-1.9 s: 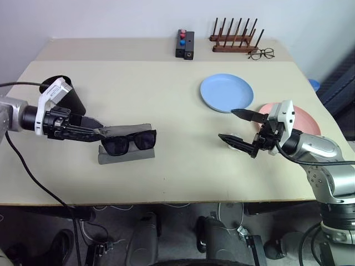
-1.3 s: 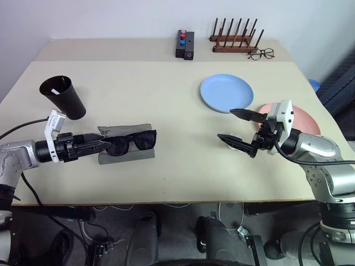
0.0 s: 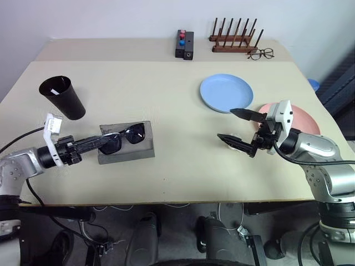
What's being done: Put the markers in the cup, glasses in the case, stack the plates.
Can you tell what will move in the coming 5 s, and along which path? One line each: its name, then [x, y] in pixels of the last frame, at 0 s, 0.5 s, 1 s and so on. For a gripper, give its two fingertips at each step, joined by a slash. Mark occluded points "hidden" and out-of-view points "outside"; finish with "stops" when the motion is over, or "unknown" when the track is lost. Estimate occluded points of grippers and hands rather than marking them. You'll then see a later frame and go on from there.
black sunglasses: [121, 139] [115, 147] [121, 142] [121, 143] [121, 142] [121, 142] [121, 143] [121, 144] hidden hidden hidden
gray glasses case: [126, 142] [120, 145] [119, 145] [119, 145] [119, 145] [119, 145] [119, 145] [119, 146] [118, 150] [118, 153] [117, 155]
left gripper: [109, 137]/[112, 139] [101, 142]/[104, 145] [109, 136]/[110, 139] [104, 133]/[108, 138] [102, 117]/[106, 128] [116, 111]/[119, 127] [117, 99]/[120, 107] [119, 125]/[121, 127] [119, 139]/[120, 141] [118, 153]/[120, 155] [121, 149]/[123, 154]

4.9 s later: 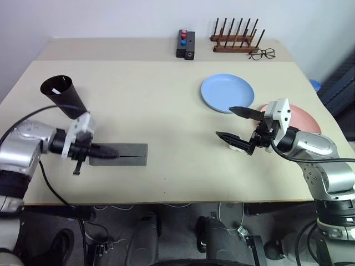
pink plate: [289, 122] [289, 122] [289, 122] [286, 111] [261, 73] [233, 84] [229, 91] stops
crumpled white tissue: [235, 142] [235, 142] [235, 142] [234, 142] [230, 140] [231, 140] [232, 141] [233, 140] [232, 133] [227, 104] [226, 93]
left gripper: [119, 152]/[120, 156] [130, 135]/[132, 146] [142, 117]/[143, 137] [145, 105]/[148, 128] [130, 98]/[140, 119] [121, 99]/[133, 122] [123, 103]/[133, 126] [127, 109]/[133, 133] [128, 112]/[134, 135] [127, 103]/[135, 125] [124, 95]/[134, 117]
right gripper: [229, 109]/[215, 132] [246, 118]/[236, 134] [263, 127]/[257, 137] [273, 117]/[270, 123] [251, 81]/[246, 86] [224, 86]/[217, 92] [232, 75]/[216, 87] [231, 112]/[224, 118] [231, 128]/[228, 131] [236, 97]/[227, 103] [256, 75]/[240, 84]

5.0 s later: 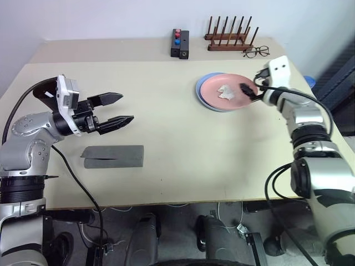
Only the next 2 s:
pink plate: [229, 91] [224, 90] [220, 90] [217, 90] [221, 90]
crumpled white tissue: [226, 93] [221, 91] [218, 90] [215, 90] [219, 90]
left gripper: [124, 95]/[134, 117] [125, 92]/[136, 114] [124, 93]/[135, 114] [123, 93]/[135, 115] [117, 101]/[129, 122]
right gripper: [256, 75]/[240, 84] [268, 85]/[263, 91] [248, 90]/[245, 95] [244, 91]/[241, 96] [215, 108]/[207, 126]

